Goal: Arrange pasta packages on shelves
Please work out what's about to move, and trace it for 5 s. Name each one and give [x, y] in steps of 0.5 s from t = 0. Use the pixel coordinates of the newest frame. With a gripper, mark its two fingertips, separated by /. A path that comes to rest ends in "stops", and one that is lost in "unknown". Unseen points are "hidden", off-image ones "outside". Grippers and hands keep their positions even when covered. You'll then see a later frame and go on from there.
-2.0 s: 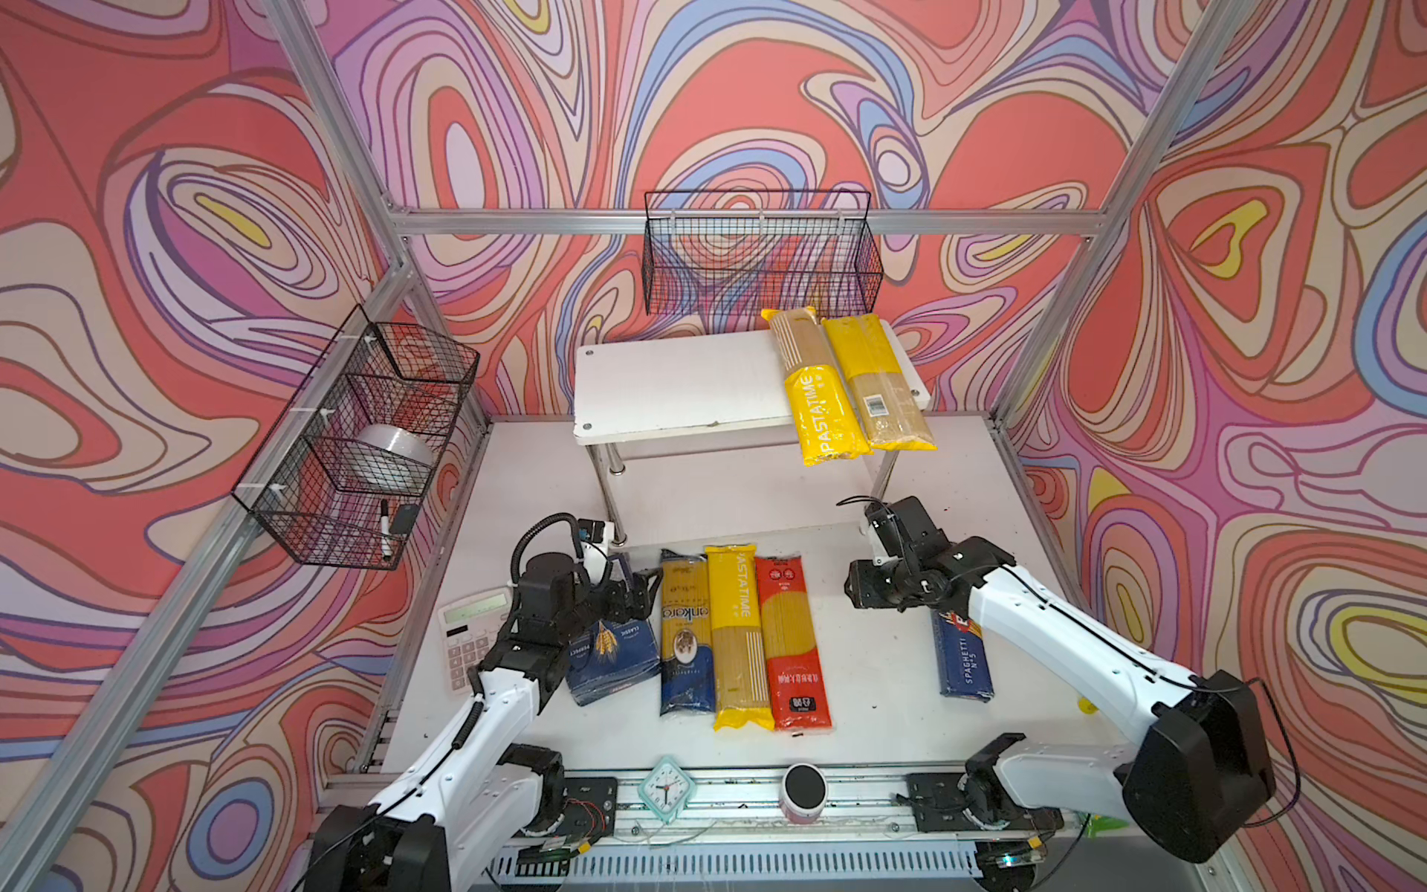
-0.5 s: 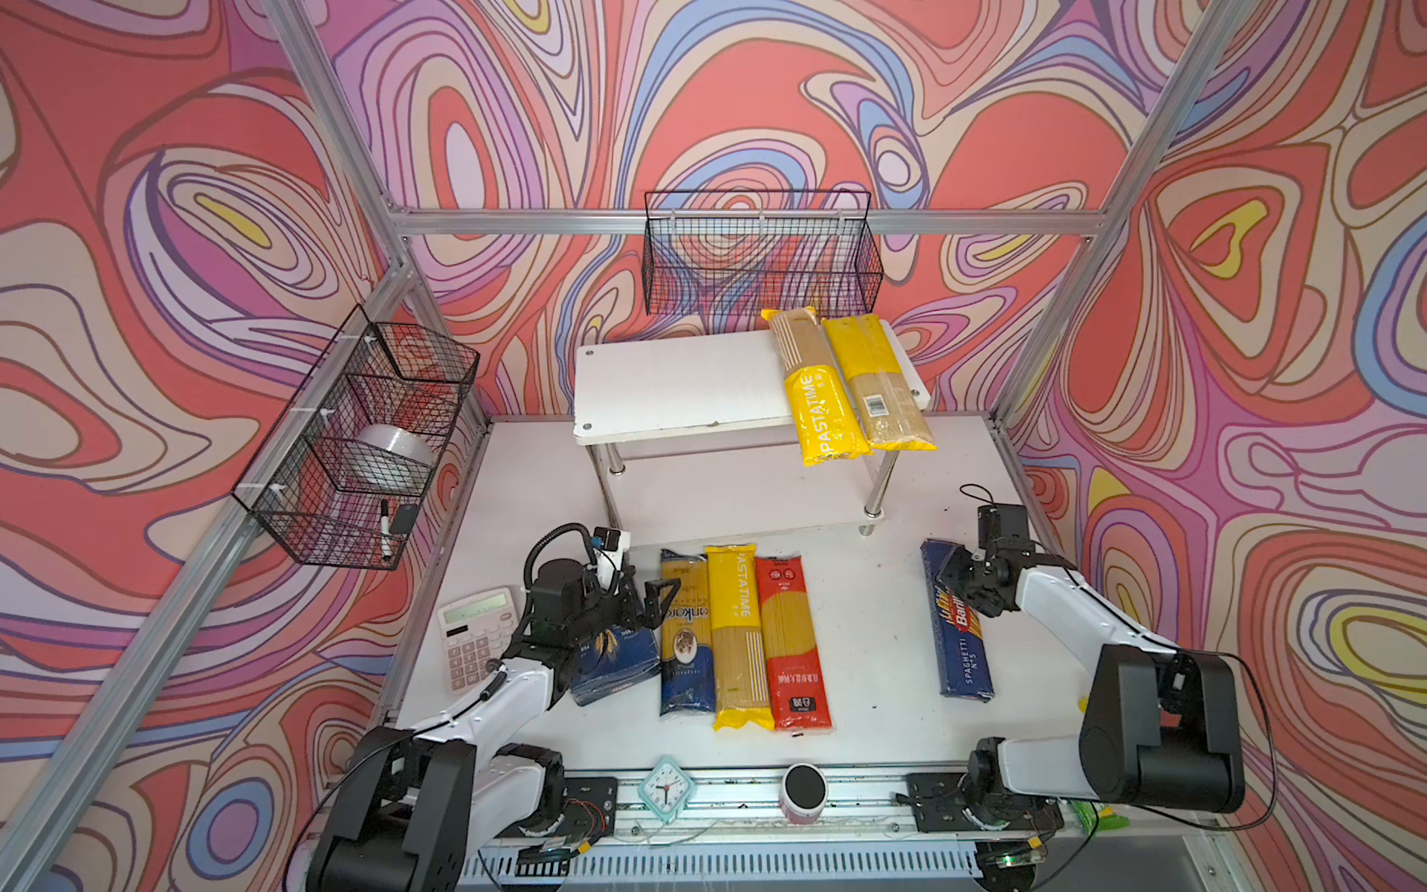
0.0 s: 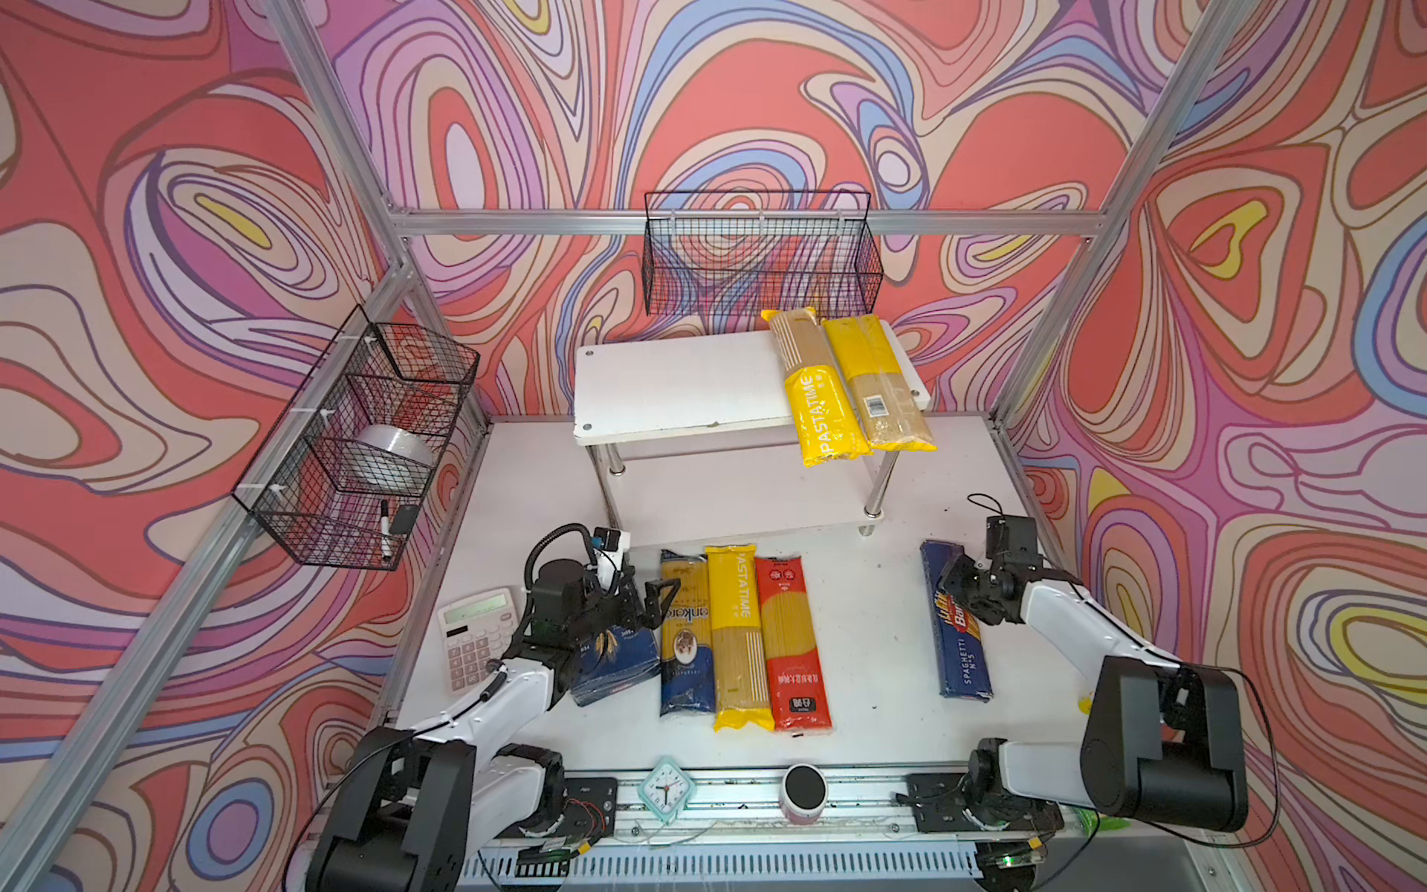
blue Barilla spaghetti pack: [957, 620] [936, 631] [936, 631] [913, 634] [899, 636] [899, 636] [899, 636] [899, 636] [896, 633] [877, 627] [835, 607]
robot's right gripper: [937, 581]/[964, 599] [919, 588]/[943, 610] [927, 603]/[954, 627] [908, 607]/[930, 632] [892, 598]/[929, 620] [881, 630]/[931, 649] [874, 642]/[921, 660] [874, 640]/[916, 657] [881, 638]/[904, 648] [863, 636]/[882, 643] [827, 617]/[845, 620]

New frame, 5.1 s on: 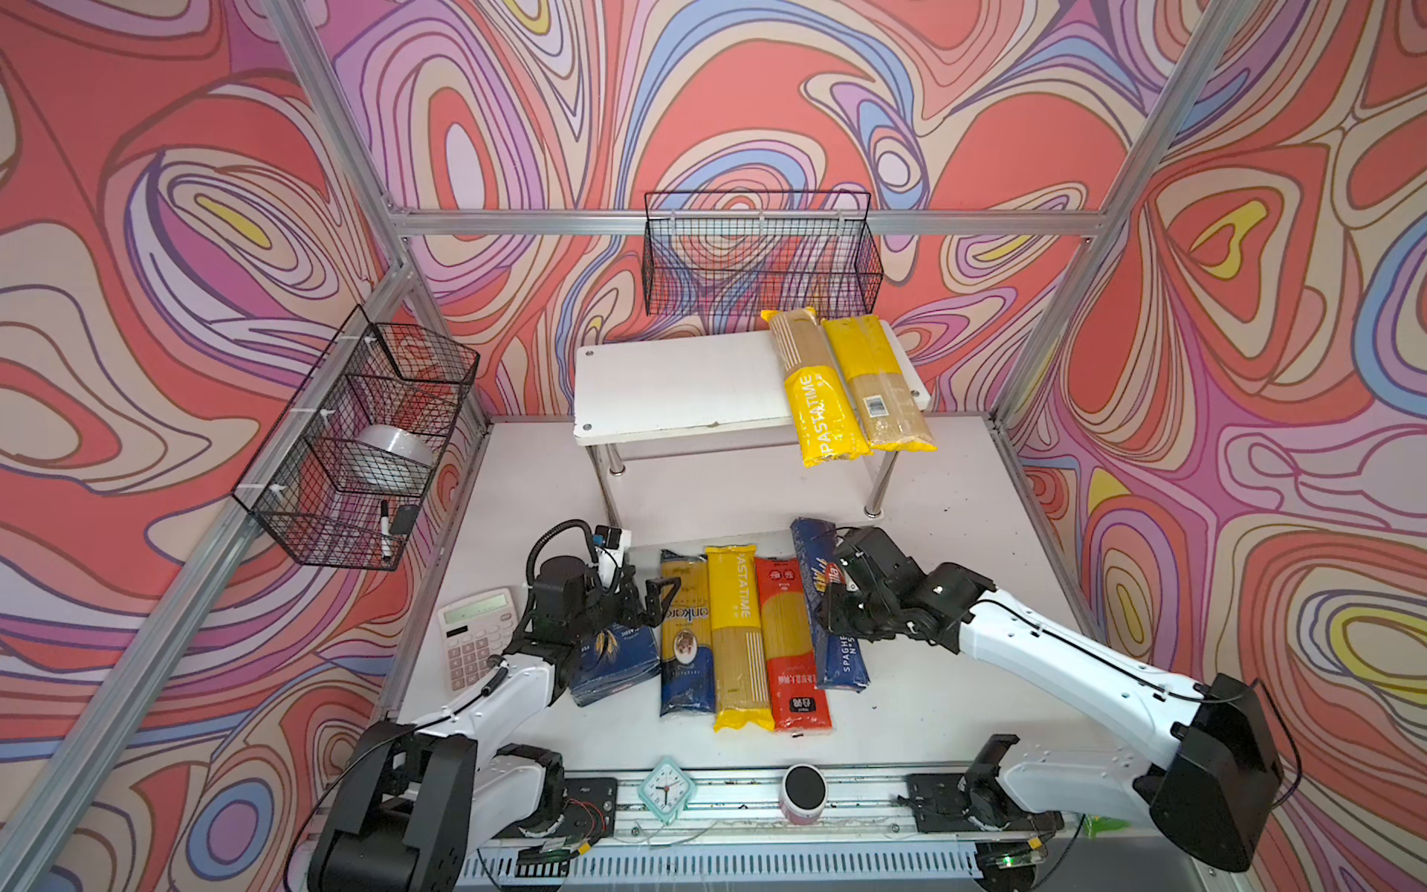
blue Barilla spaghetti pack: [830, 604] [771, 595] [756, 562] [757, 525] [756, 484] [765, 443] [754, 415] [745, 381] [751, 368] [755, 375] [753, 384]
robot's left gripper: [637, 570]/[679, 582] [636, 569]/[678, 581] [633, 568]/[676, 579] [631, 568]/[674, 579] [626, 563]/[671, 574] [599, 561]/[650, 569] stops
robot's right gripper: [817, 614]/[835, 617] [763, 610]/[781, 607] [750, 580]/[767, 574] [752, 550]/[770, 543] [749, 510]/[768, 502] [760, 454]/[779, 449] [749, 433]/[767, 429] [739, 402]/[757, 398] [746, 387]/[763, 385] [744, 383]/[769, 381] [743, 370]/[775, 368]

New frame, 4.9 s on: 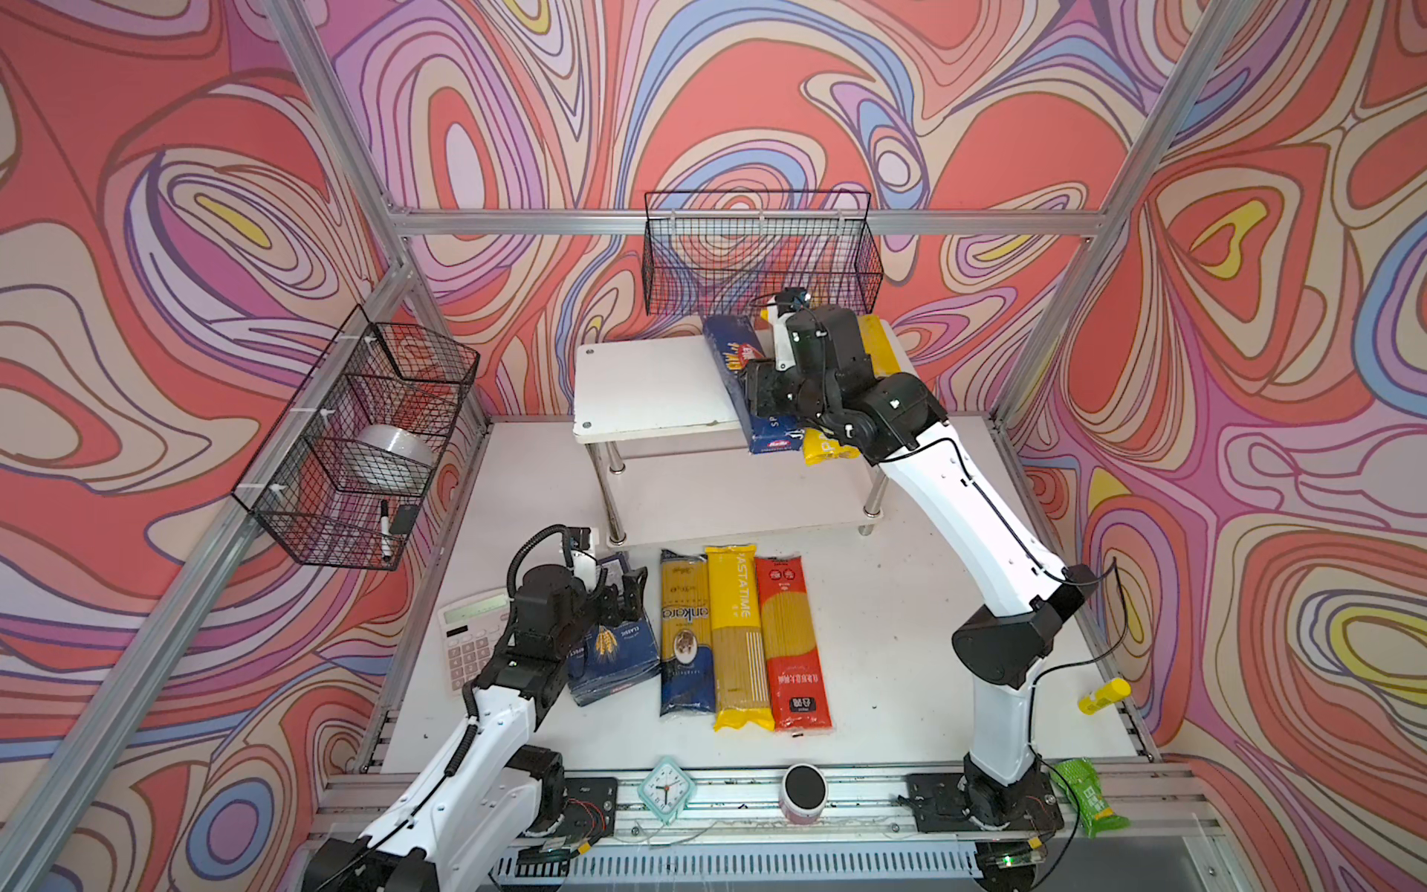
robot's right gripper: [742, 375]/[773, 373] [754, 384]/[780, 380] [755, 462]/[773, 452] [740, 463]/[757, 452] [724, 473]/[742, 462] [718, 483]/[736, 471] [751, 563]/[770, 550] [780, 605]/[807, 597] [772, 633]/[813, 621] [762, 645]/[806, 632] [770, 645]/[815, 632]

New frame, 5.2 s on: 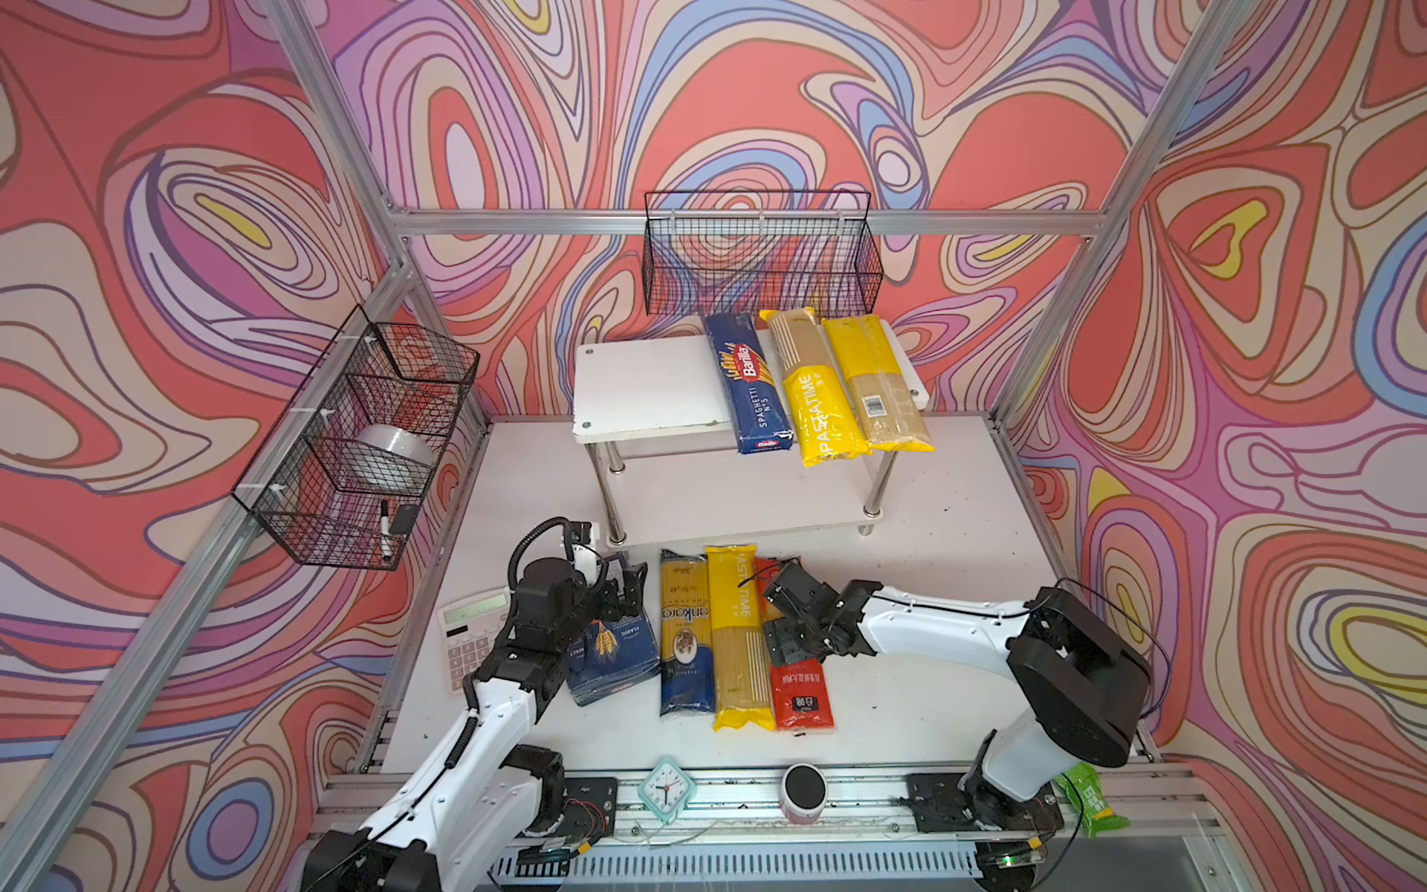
red spaghetti pack: [794, 642] [809, 642] [809, 642] [809, 641] [809, 638] [809, 636] [807, 628] [793, 615] [767, 605] [739, 597] [723, 570]
robot's right gripper: [774, 646]/[819, 633] [782, 643]/[827, 629] [783, 648]/[829, 632] [786, 647]/[828, 634] [795, 640]/[823, 633] [799, 637]/[817, 633] [803, 635]/[815, 632] [788, 605]/[799, 603] [759, 608]/[769, 605] [733, 605]/[742, 600] [722, 575]/[731, 568]

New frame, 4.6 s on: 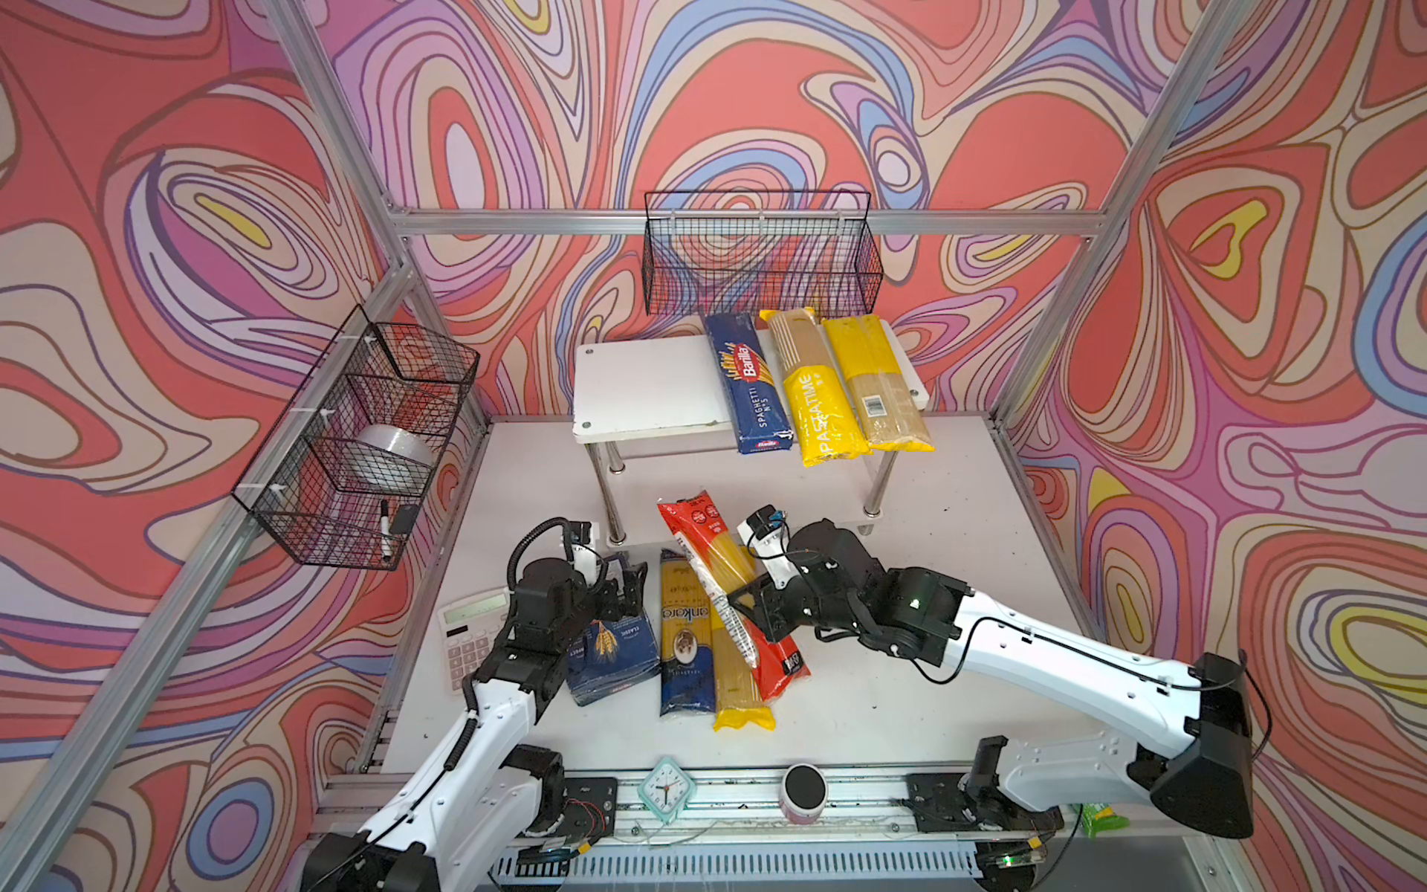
red spaghetti pack: [734, 595] [720, 564] [696, 515] [684, 473] [675, 443] [673, 411] [684, 383] [695, 390] [700, 404] stops
robot's right gripper: [730, 598]/[739, 593] [719, 568]/[728, 561] [693, 518]/[704, 511] [682, 483]/[693, 476] [676, 444]/[687, 438] [673, 419]/[685, 413] [685, 388]/[697, 383] [694, 373]/[712, 368] [681, 371]/[706, 362] [739, 410]/[748, 404] [719, 472]/[724, 466]

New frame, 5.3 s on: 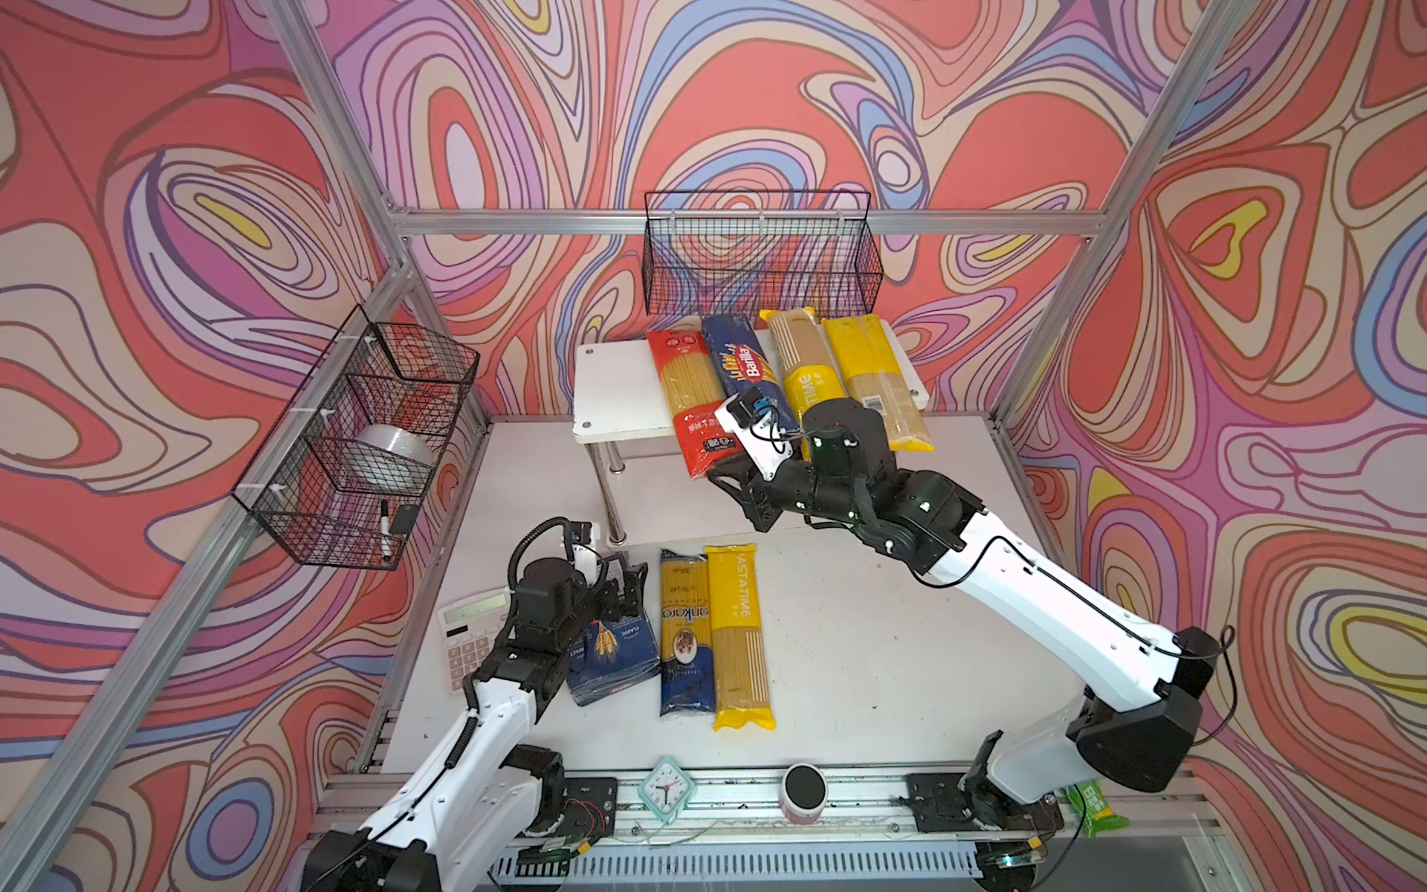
robot's right gripper: [709, 474]/[714, 469] [695, 473]/[700, 468] [691, 467]/[696, 462] [692, 452]/[699, 445] [735, 472]/[743, 464] [739, 560]/[748, 553] [754, 600]/[768, 595] [735, 630]/[770, 619] [716, 632]/[758, 616] [719, 643]/[763, 623] [723, 643]/[767, 623]

